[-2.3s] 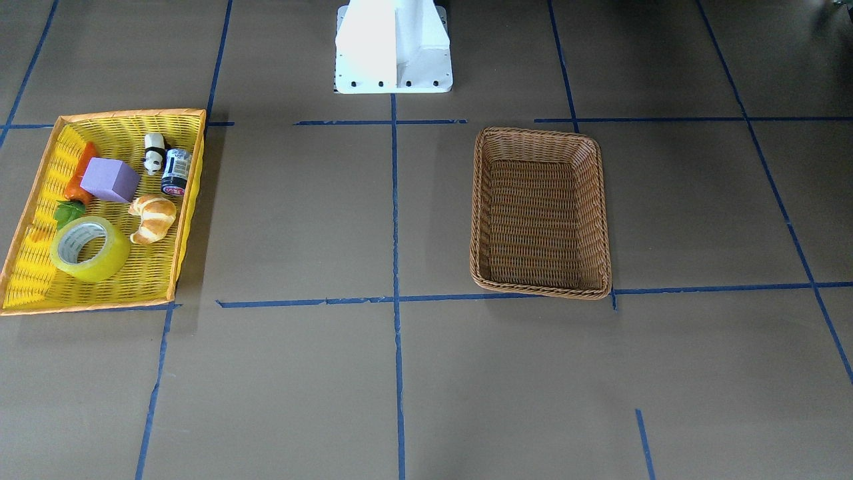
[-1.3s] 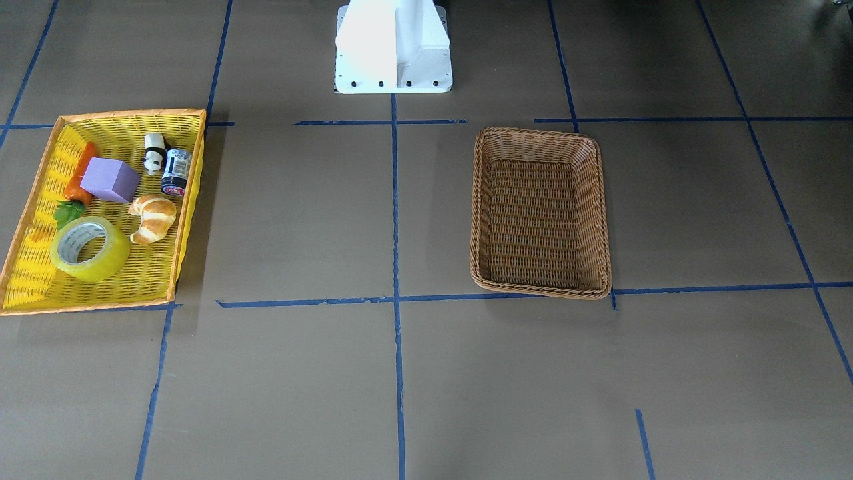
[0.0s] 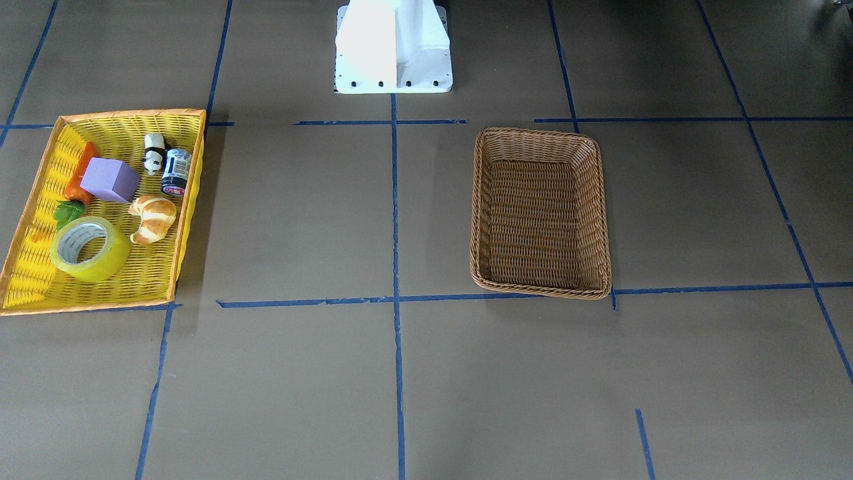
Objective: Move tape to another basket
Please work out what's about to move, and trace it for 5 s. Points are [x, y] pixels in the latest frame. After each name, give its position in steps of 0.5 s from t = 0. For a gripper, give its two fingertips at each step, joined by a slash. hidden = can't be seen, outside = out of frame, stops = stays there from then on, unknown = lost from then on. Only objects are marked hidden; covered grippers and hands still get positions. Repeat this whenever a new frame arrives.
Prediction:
yellow tape roll: [89, 249] [89, 249] [89, 249] [89, 249] [89, 249] [89, 249] [93, 247] [96, 244] [94, 233] [102, 228] [148, 211]
robot's right gripper: outside outside [39, 221]/outside [75, 245]/[23, 250] [82, 249]/[31, 252] [90, 247]/[40, 250] [92, 246]/[43, 250] [81, 250]/[68, 251] [77, 239]/[66, 240] [76, 232]/[65, 234] [130, 224]/[122, 226]

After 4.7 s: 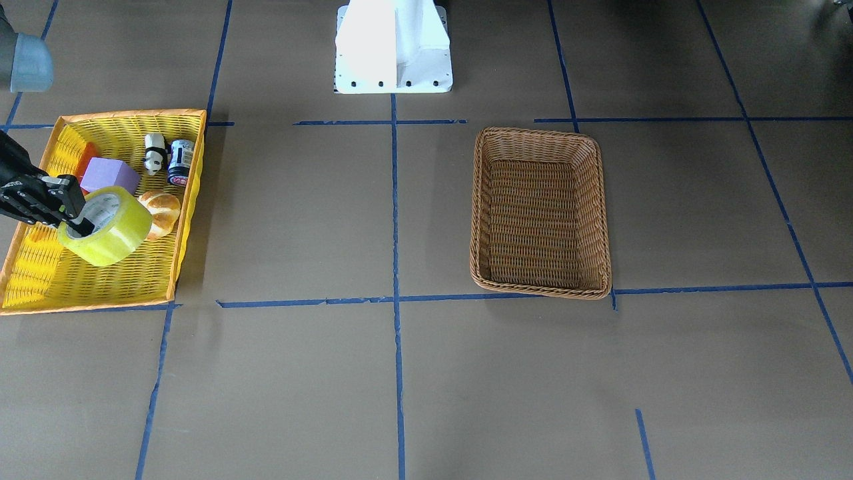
yellow tape roll: [105, 227] [167, 205] [228, 166] [290, 115] [352, 63] [387, 34] [395, 27] [402, 20] [409, 17] stops
robot's left gripper: outside outside [792, 185]/[755, 174] [674, 175]/[646, 165] [597, 141]/[577, 129] [548, 101]/[535, 83] [518, 57]/[523, 37] [467, 30]/[475, 8] [438, 13]/outside [428, 6]/outside [418, 4]/outside
robot's right gripper: [89, 232]/[79, 234] [152, 217]/[145, 218] [221, 179]/[216, 181] [277, 142]/[271, 145] [346, 86]/[341, 91] [392, 34]/[389, 41] [396, 29]/[392, 36] [400, 27]/[396, 34] [406, 25]/[402, 31] [407, 26]/[404, 32] [416, 25]/[412, 31]

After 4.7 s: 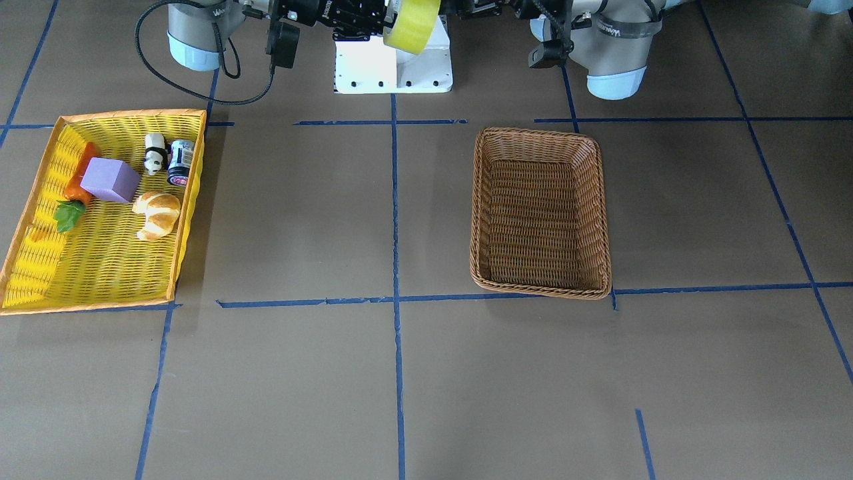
yellow tape roll: [413, 19] [416, 18] [420, 17] [424, 16] [431, 17] [438, 17] [463, 47] [489, 82] [515, 124] [541, 166] [548, 189]
robot's left gripper: [426, 5]/outside [416, 4]/outside [412, 1]/outside outside outside [424, 0]/outside [472, 35]/[472, 31] [470, 84]/[467, 80] [494, 131]/[487, 128] [522, 169]/[514, 168] [521, 186]/[512, 185]
robot's right gripper: [408, 27]/[404, 33] [418, 24]/[414, 31] [418, 25]/[414, 31] [419, 20]/[411, 34] [416, 7]/[398, 39] [412, 11]/[394, 43] [392, 32]/[373, 64] [330, 98]/[301, 124] [266, 172]/[220, 186] [176, 205]/[117, 217] [72, 207]/[5, 224]

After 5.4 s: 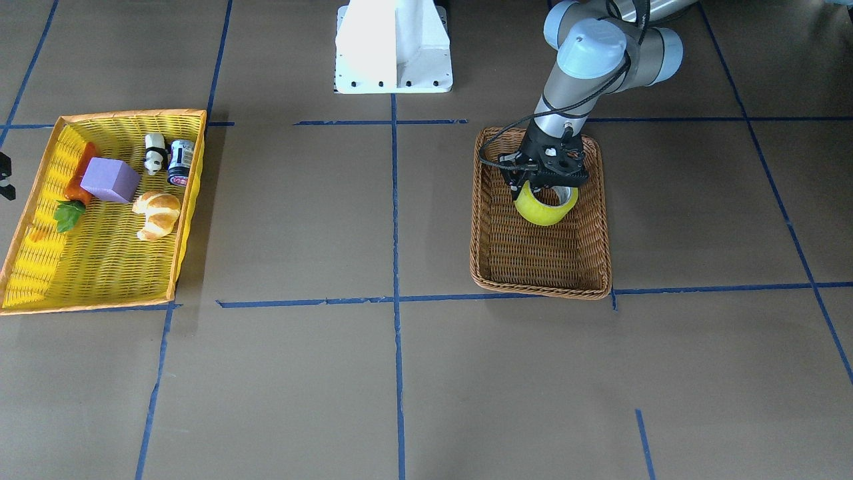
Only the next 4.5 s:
robot's left gripper: [522, 198]/[513, 197] [539, 201]/[507, 200] [573, 193]/[524, 190] [660, 193]/[608, 186] [815, 182]/[763, 174] outside outside stops
robot's right gripper: [11, 195]/outside outside outside outside outside stops

